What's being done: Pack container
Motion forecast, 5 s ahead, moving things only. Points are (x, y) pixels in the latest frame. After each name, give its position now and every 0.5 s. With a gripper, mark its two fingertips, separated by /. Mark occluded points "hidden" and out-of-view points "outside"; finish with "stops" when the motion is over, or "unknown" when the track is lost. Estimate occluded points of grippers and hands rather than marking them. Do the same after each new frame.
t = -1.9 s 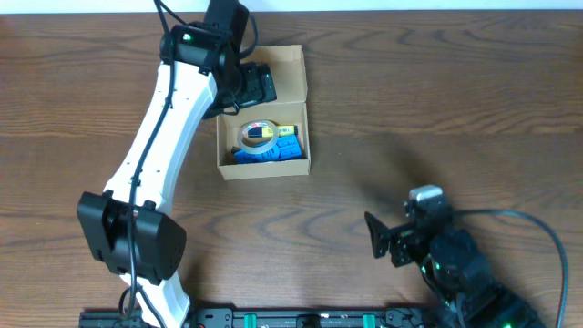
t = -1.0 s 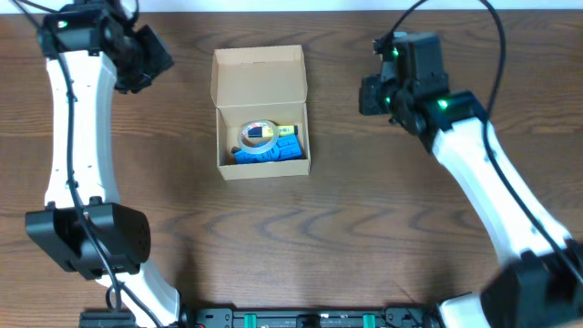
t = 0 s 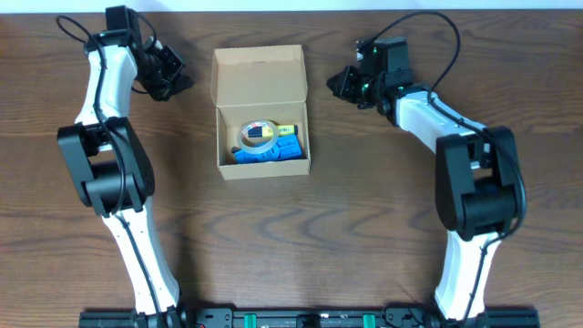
cardboard box with hinged lid: (261, 112) (261, 112) (261, 106) (260, 103) (260, 108) (260, 116) (261, 125) (261, 134) (261, 139) (261, 138) (266, 132)
robot's left gripper: (193, 83)/(193, 82) (216, 88)/(217, 88) (226, 88)/(226, 87) (220, 73)/(221, 72) (219, 73)/(219, 73) (214, 70)/(214, 70) (207, 85)/(208, 85) (194, 88)/(195, 88) (186, 88)/(187, 88) (178, 91)/(194, 86) (164, 91)/(204, 76)
robot's right gripper: (328, 82)/(328, 82) (311, 85)/(311, 85) (297, 60)/(297, 60) (293, 61)/(293, 61) (295, 63)/(295, 63) (293, 61)/(293, 61) (282, 86)/(282, 86) (258, 126)/(258, 126) (258, 144)/(258, 144) (251, 145)/(260, 140) (245, 122)/(283, 104)

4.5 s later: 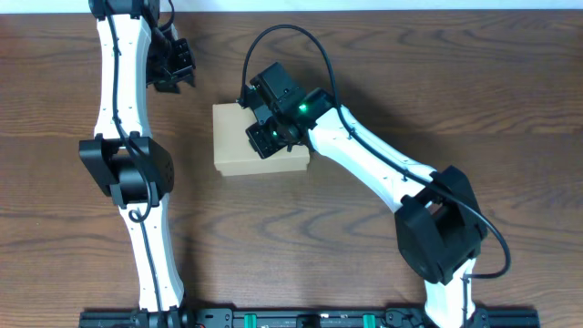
cardboard box with hinged lid: (261, 138) (266, 132) (271, 125) (274, 121) stops
robot's left gripper: (178, 91)/(194, 86) (164, 91)/(204, 76) (139, 62)/(188, 49) (134, 119)/(186, 107) (140, 196)/(191, 184) (149, 222)/(196, 212) (140, 218)/(187, 204) (134, 204)/(184, 199) (148, 218)/(194, 215) (152, 221)/(197, 220) (152, 221)/(197, 220)
robot's right gripper: (251, 145)/(260, 140) (245, 122)/(283, 104) (306, 106)/(345, 80) (367, 149)/(408, 122) (372, 185)/(412, 155) stops

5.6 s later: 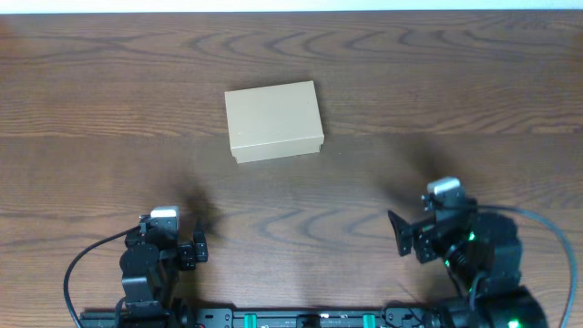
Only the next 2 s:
robot's right gripper: (391, 213)/(437, 196) (399, 219)/(444, 214) (405, 219)/(451, 217) stops

